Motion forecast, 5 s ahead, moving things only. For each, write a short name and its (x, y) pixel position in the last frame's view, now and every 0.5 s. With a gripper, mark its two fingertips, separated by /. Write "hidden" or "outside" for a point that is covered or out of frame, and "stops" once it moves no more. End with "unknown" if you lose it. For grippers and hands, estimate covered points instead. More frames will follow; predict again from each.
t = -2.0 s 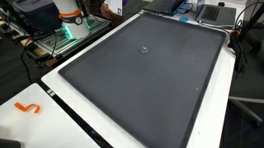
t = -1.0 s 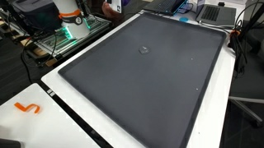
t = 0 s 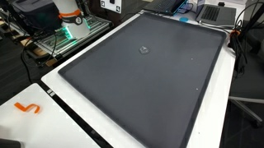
white scraper with markers: (111, 1) (111, 1) (116, 1) (138, 1) (147, 6) (156, 11) (164, 16) (166, 17) (167, 18) (170, 20) (169, 22)
gripper: (112, 4)/(113, 3) (112, 4)/(113, 3) (117, 3)/(118, 3) (140, 4)/(140, 4) (155, 11)/(155, 11) (161, 17)/(161, 17) (165, 19)/(165, 19) (166, 20)/(167, 20) (169, 21)/(169, 21) (171, 24)/(171, 24) (171, 26)/(171, 25)

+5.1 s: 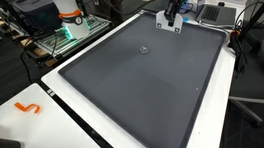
white scraper with markers: (169, 22) (167, 23) (165, 24) (165, 25) (164, 26) (164, 27) (162, 30) (159, 32) (156, 34) stops
gripper: (170, 26)/(171, 26) (167, 27)/(168, 26) (168, 26)/(169, 26) (168, 26)/(169, 25) (167, 28)/(167, 27) (167, 30)/(167, 29) (165, 32)/(165, 31) (160, 35)/(160, 34) (158, 36)/(158, 36) stops

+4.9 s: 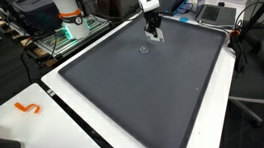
white scraper with markers: (154, 35) (154, 34) (155, 30) (153, 28) (153, 25) (154, 20) (153, 18) (151, 22) (150, 27) (149, 36) (146, 42)
gripper: (156, 37)/(157, 36) (156, 36)/(156, 36) (156, 33)/(157, 33) (154, 30)/(155, 30) (153, 28)/(154, 28) (155, 24)/(155, 23) (155, 19)/(155, 19) (155, 20)/(155, 20) (151, 30)/(151, 30) (150, 40)/(150, 39) (147, 44)/(148, 44)

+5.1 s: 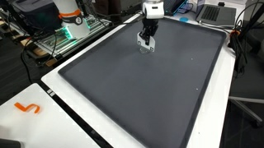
white scraper with markers: (146, 42) (146, 43) (146, 44) (146, 44) (145, 44) (145, 44) (146, 44) (148, 45) (150, 46) (153, 47) (158, 49)
gripper: (147, 45)/(148, 44) (148, 46)/(148, 45) (147, 47)/(148, 46) (147, 47)/(147, 47) (147, 47)/(147, 47) (146, 47)/(147, 47) (147, 47)/(147, 47) (149, 48)/(149, 47) (151, 49)/(151, 48) (155, 50)/(155, 50) (159, 51)/(160, 51)

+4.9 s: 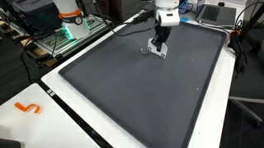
white scraper with markers: (158, 49) (160, 49) (162, 47) (161, 41) (155, 30) (152, 21) (155, 21) (160, 23) (163, 23) (165, 23) (167, 23)
gripper: (159, 51)/(159, 51) (162, 51)/(162, 51) (164, 49)/(164, 49) (163, 44)/(164, 44) (155, 32)/(156, 32) (153, 24)/(153, 24) (156, 22)/(156, 22) (162, 25)/(162, 26) (165, 27)/(165, 27) (167, 26)/(168, 26) (169, 25)/(169, 26)

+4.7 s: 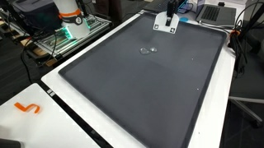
white scraper with markers: (166, 23) (168, 22) (169, 22) (171, 21) (172, 20) (167, 21) (165, 22) (166, 22) (164, 24) (160, 27) (156, 30)
gripper: (168, 26)/(168, 26) (170, 25)/(170, 25) (171, 25)/(171, 25) (173, 25)/(173, 25) (173, 24)/(173, 24) (169, 26)/(169, 25) (166, 26)/(166, 26) (166, 26)/(167, 26) (167, 27)/(167, 27) (161, 31)/(162, 31) (158, 33)/(159, 32)

